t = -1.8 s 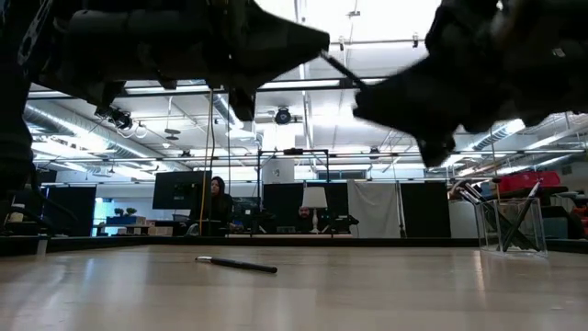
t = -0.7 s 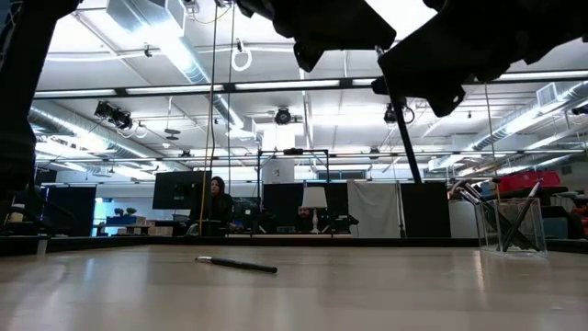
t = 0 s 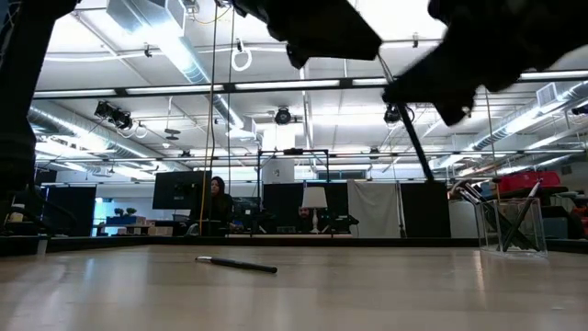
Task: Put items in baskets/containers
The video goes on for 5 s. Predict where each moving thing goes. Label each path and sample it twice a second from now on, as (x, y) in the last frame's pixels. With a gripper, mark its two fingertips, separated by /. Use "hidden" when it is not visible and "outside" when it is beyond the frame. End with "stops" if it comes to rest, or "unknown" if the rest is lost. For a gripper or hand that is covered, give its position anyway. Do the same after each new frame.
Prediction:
thin black makeup brush: (405, 118) (435, 93) (471, 112) (489, 156) (495, 183) (498, 205) (497, 212) (495, 216) stops
left gripper: (381, 41)/(374, 58) (344, 100)/(336, 118) (329, 115)/(322, 135) (331, 110)/(323, 131) (332, 109)/(323, 130) (332, 109)/(323, 130) (332, 110)/(323, 131) (332, 110)/(323, 131) (262, 140)/(275, 154) (147, 188)/(195, 194) (166, 204)/(208, 205)
right gripper: (383, 97)/(387, 88) (422, 78)/(422, 71) (460, 101)/(463, 95) (481, 145)/(487, 141) (488, 170)/(494, 167) (489, 186)/(497, 184) (472, 170)/(481, 170) (450, 146)/(462, 150) (429, 141)/(438, 140) (407, 147)/(411, 137) (401, 167)/(402, 156)

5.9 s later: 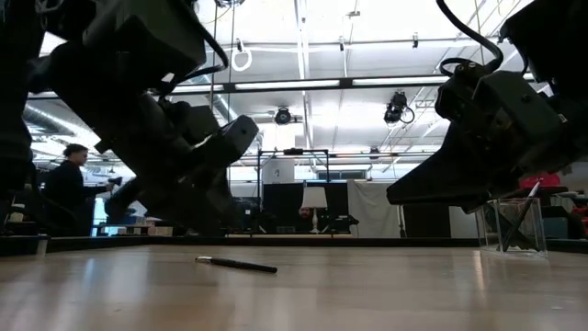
black makeup brush with silver ferrule: (236, 264) (224, 265) (215, 267) (187, 265) (167, 263) (173, 264) (179, 264) (184, 265) (182, 264) (181, 263) (222, 184)
left gripper: (200, 232)/(231, 223) (195, 248)/(230, 240) (192, 261)/(229, 256) (203, 262)/(223, 257) (213, 259)/(219, 254) (215, 244)/(223, 238) (217, 230)/(227, 222) (217, 222)/(228, 213) (209, 241)/(216, 233) (200, 260)/(205, 253) (237, 184)/(238, 177)
right gripper: (390, 202)/(387, 190) (391, 205)/(388, 193) (391, 207)/(389, 196) (391, 207)/(389, 196) (391, 206)/(389, 195) (392, 201)/(389, 189) (393, 196)/(389, 184) (392, 190)/(389, 177) (387, 182)/(384, 168) (382, 174)/(379, 159) (366, 158)/(363, 143)

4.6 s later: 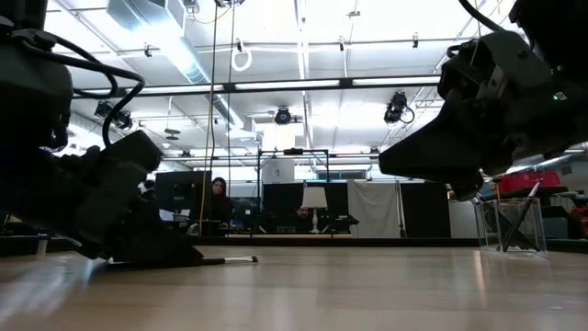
black makeup brush with silver ferrule: (181, 263) (233, 165) (293, 71) (308, 53) (337, 61) (409, 81) (481, 101) (510, 135) (512, 198) (513, 208) (518, 216)
left gripper: (198, 264)/(202, 257) (247, 164)/(248, 157) (301, 69)/(300, 61) (314, 51)/(314, 42) (313, 70)/(315, 60) (310, 118)/(316, 106) (307, 166)/(317, 153) (306, 185)/(318, 171) stops
right gripper: (381, 172)/(379, 157) (362, 155)/(359, 140) (343, 103)/(345, 79) (335, 55)/(337, 29) (355, 44)/(357, 22) (414, 65)/(419, 52) (474, 87)/(482, 81) (498, 123)/(507, 122) (496, 170)/(504, 171) (500, 176)/(511, 176) (498, 120)/(510, 131)

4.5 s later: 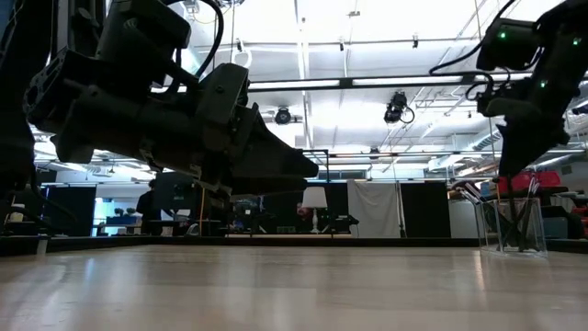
left gripper: (306, 185)/(318, 171) (306, 185)/(318, 171) (259, 150)/(266, 140) (212, 115)/(213, 109) (200, 95)/(200, 90) (192, 92)/(192, 86) (181, 102)/(181, 96) (178, 108)/(178, 103) (178, 114)/(178, 108) (178, 117)/(178, 113) (179, 119)/(179, 114)
right gripper: (500, 176)/(511, 176) (498, 120)/(510, 131) (478, 104)/(486, 108) (459, 89)/(461, 85) (461, 83)/(462, 78) (472, 90)/(474, 85) (478, 93)/(480, 89) (478, 100)/(480, 96) (478, 109)/(479, 103) stops

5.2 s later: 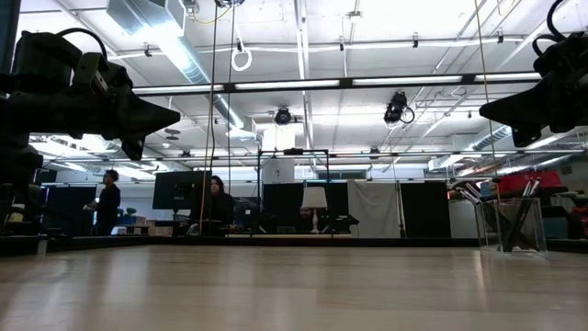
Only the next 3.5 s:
left gripper: (179, 119)/(179, 114) (179, 119)/(179, 114) (179, 119)/(179, 114) (173, 118)/(175, 112) stops

